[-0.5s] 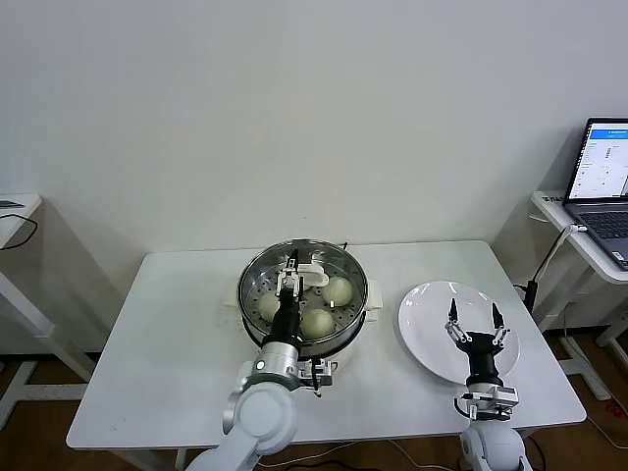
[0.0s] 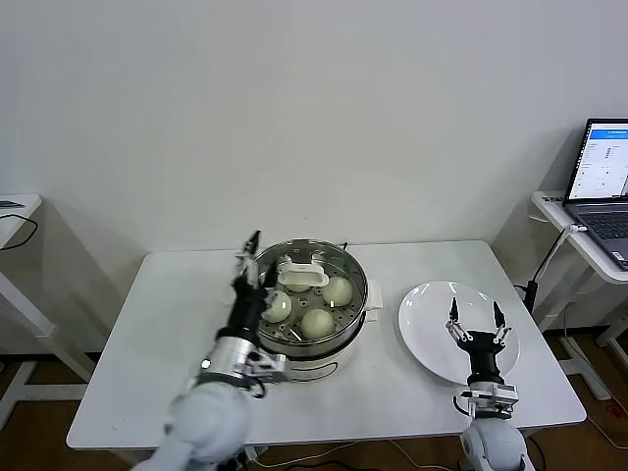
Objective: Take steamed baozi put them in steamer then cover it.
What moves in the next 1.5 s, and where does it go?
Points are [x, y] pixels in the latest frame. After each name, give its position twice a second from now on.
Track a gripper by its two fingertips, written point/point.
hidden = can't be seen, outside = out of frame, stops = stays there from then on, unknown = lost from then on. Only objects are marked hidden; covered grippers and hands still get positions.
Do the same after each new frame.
robot's left gripper: [267, 238]/[282, 267] [173, 230]/[215, 251] [127, 274]/[175, 285] [123, 299]/[171, 307]
robot's right gripper: [499, 306]/[459, 301] [489, 304]/[450, 300] [477, 307]/[439, 303] [472, 311]/[435, 307]

